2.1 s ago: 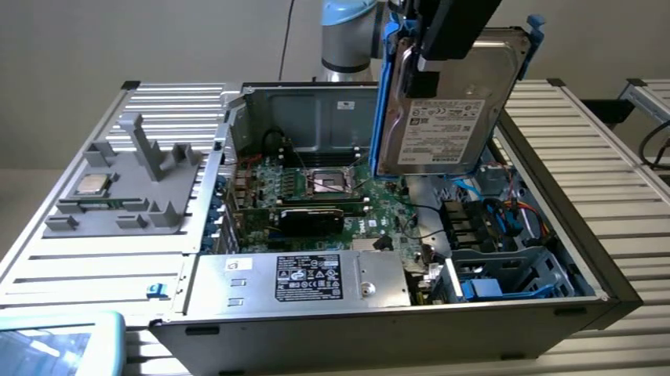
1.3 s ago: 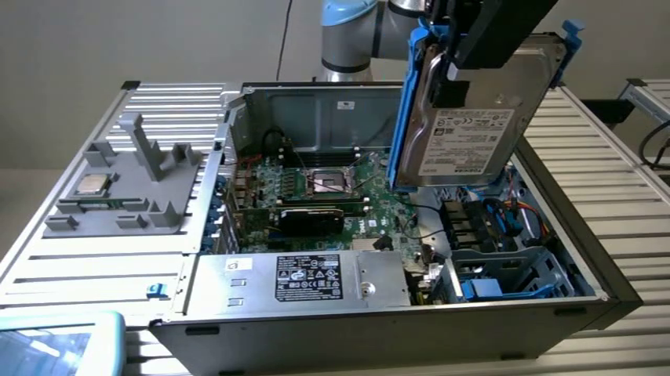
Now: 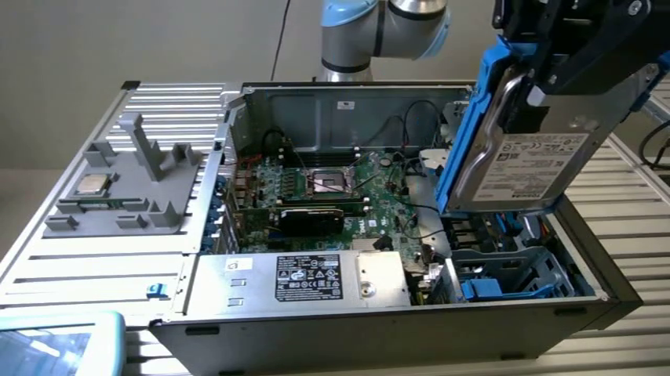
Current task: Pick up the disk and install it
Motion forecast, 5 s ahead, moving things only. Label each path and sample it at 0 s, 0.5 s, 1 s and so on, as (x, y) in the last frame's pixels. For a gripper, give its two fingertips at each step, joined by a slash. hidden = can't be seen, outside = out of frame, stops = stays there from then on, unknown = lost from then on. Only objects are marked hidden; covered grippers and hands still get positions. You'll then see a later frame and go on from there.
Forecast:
hard disk in blue caddy: (544, 131) (564, 136) (584, 142) (589, 144) (589, 145) (590, 147) (590, 148) (590, 148) (590, 148) (588, 150) (585, 153)
gripper: (501, 103)/(517, 126) (530, 109)/(548, 133) (556, 112)/(577, 136) (561, 117)/(582, 142) (561, 119)/(582, 144) (560, 119)/(582, 144) (560, 119)/(582, 144) (560, 119)/(582, 144) (560, 119)/(582, 144) (560, 119)/(581, 145) (556, 124)/(577, 149)

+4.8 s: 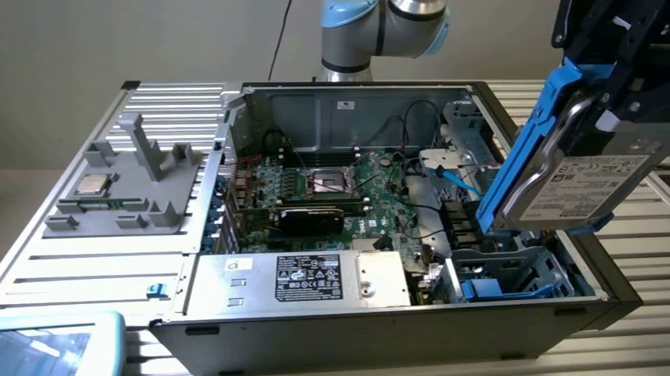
hard disk in blue caddy: (587, 151) (581, 156) (576, 162) (571, 171) (567, 178) (561, 186) (555, 194) (550, 201) (548, 204) (546, 207) (544, 209)
gripper: (559, 122)/(579, 147) (553, 125)/(572, 151) (547, 133)/(566, 159) (543, 142)/(561, 168) (542, 150)/(560, 175) (538, 158)/(556, 184) (534, 166)/(551, 192) (529, 175)/(545, 200) (526, 181)/(542, 206) stops

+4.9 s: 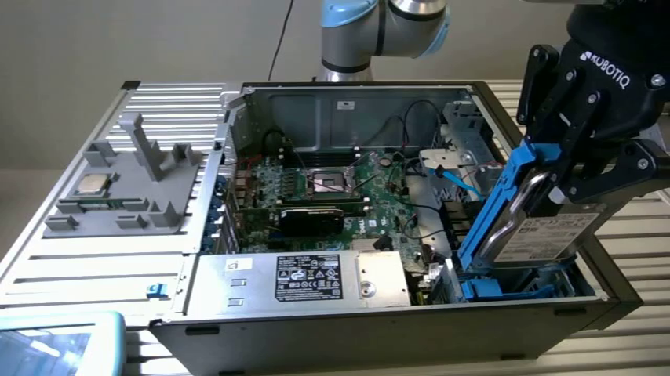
hard disk in blue caddy: (544, 209) (542, 209) (541, 210) (539, 211) (536, 212) (534, 214) (533, 217) (531, 219) (530, 221) stops
gripper: (525, 183)/(541, 208) (524, 184)/(540, 209) (522, 185)/(537, 210) (520, 184)/(535, 208) (519, 186)/(533, 211) (517, 190)/(531, 214) (515, 193)/(529, 218) (514, 196)/(528, 221) stops

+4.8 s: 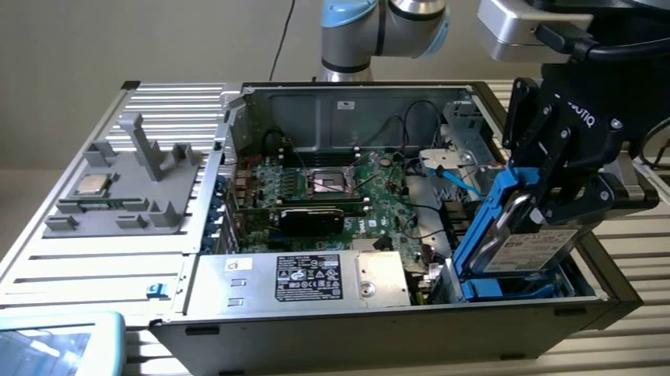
hard disk in blue caddy: (528, 225) (527, 225) (526, 225) (524, 226) (524, 227) (523, 228) (521, 231) (508, 256) (491, 289) stops
gripper: (511, 200)/(525, 225) (510, 199)/(524, 224) (509, 200)/(523, 224) (509, 202)/(522, 226) (508, 203)/(521, 227) (507, 205)/(520, 229) (505, 207)/(518, 231) (505, 208)/(518, 232) (502, 202)/(523, 238) stops

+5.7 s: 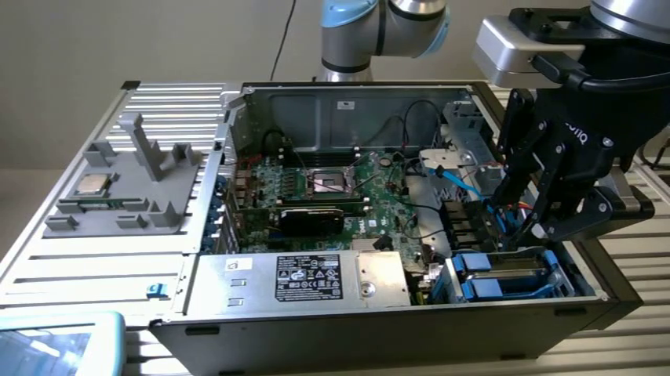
gripper: (506, 202)/(527, 238) (505, 198)/(529, 240) (519, 193)/(548, 240) (540, 192)/(572, 239) (552, 188)/(584, 234) (551, 187)/(583, 232) (549, 182)/(580, 225) (545, 178)/(574, 219) (546, 179)/(573, 220) (544, 180)/(568, 221) (531, 183)/(553, 223)

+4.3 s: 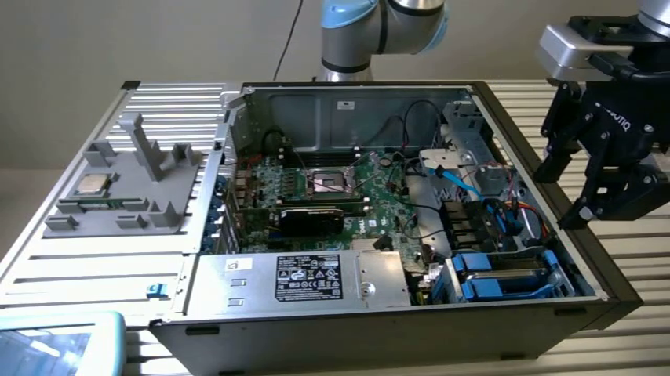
gripper: (546, 180)/(571, 220) (536, 182)/(559, 222) (528, 185)/(549, 224) (526, 185)/(547, 224) (525, 186)/(543, 225) (521, 186)/(537, 224) (517, 187)/(532, 225) (516, 188)/(528, 226) (515, 189)/(525, 227) (514, 190)/(522, 227) (513, 194)/(519, 225)

